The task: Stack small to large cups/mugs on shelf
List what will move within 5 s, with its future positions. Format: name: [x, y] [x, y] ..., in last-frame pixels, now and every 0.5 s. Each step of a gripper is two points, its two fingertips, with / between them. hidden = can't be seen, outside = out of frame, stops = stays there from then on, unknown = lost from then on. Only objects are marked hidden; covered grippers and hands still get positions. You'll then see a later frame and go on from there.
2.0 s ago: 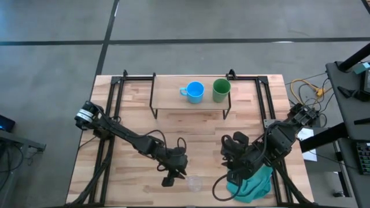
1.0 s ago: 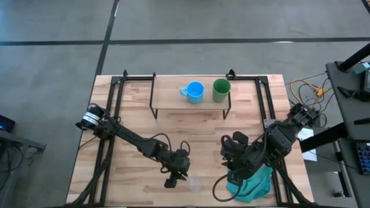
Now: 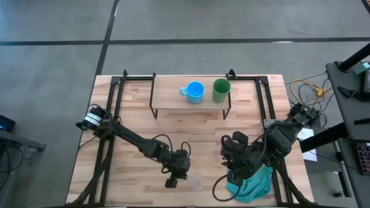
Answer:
clear plastic cup: [195, 182] [197, 180] [187, 150] [176, 122] [169, 103] [169, 99] [168, 96] stops
robot's left gripper: [188, 179]/[188, 180] [190, 178]/[190, 179] [180, 152]/[180, 152] [163, 111]/[163, 111] [159, 98]/[159, 98] [161, 94]/[161, 94] [162, 92]/[162, 92] [160, 90]/[160, 91] [160, 91]/[160, 92] [159, 87]/[160, 89] [148, 81]/[149, 83]
robot's right gripper: [222, 163]/[223, 159] [222, 163]/[223, 159] [218, 154]/[219, 150] [214, 150]/[215, 146] [214, 150]/[215, 146] [214, 150]/[215, 146] [214, 146]/[215, 142] [213, 141]/[214, 138] stops

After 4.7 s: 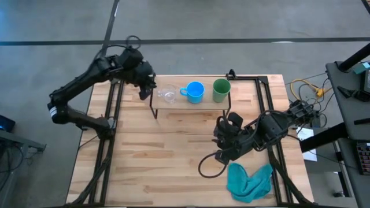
robot's left gripper: [156, 83]/[157, 85] [143, 80]/[144, 82] [129, 79]/[130, 81] [116, 87]/[117, 89] [111, 95]/[111, 97] [109, 98]/[110, 99] [120, 101]/[120, 103] [130, 105]/[130, 107] [140, 111]/[140, 113] [142, 113]/[142, 115] [143, 117]/[143, 118]
robot's right gripper: [212, 139]/[214, 136] [212, 131]/[214, 127] [240, 117]/[241, 113] [240, 127]/[241, 123] [246, 133]/[245, 129] [248, 133]/[247, 130] [250, 130]/[249, 126] [247, 127]/[246, 124] [244, 126]/[244, 123] [239, 121]/[240, 118] [239, 116]/[240, 113]

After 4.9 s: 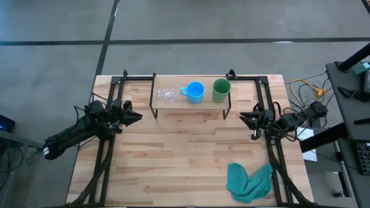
robot's left gripper: [143, 116]/[142, 118] [144, 118]/[143, 119] [147, 115]/[146, 116] [147, 111]/[147, 112] [148, 111]/[148, 113] [147, 110]/[147, 112] [146, 112]/[146, 114] stops

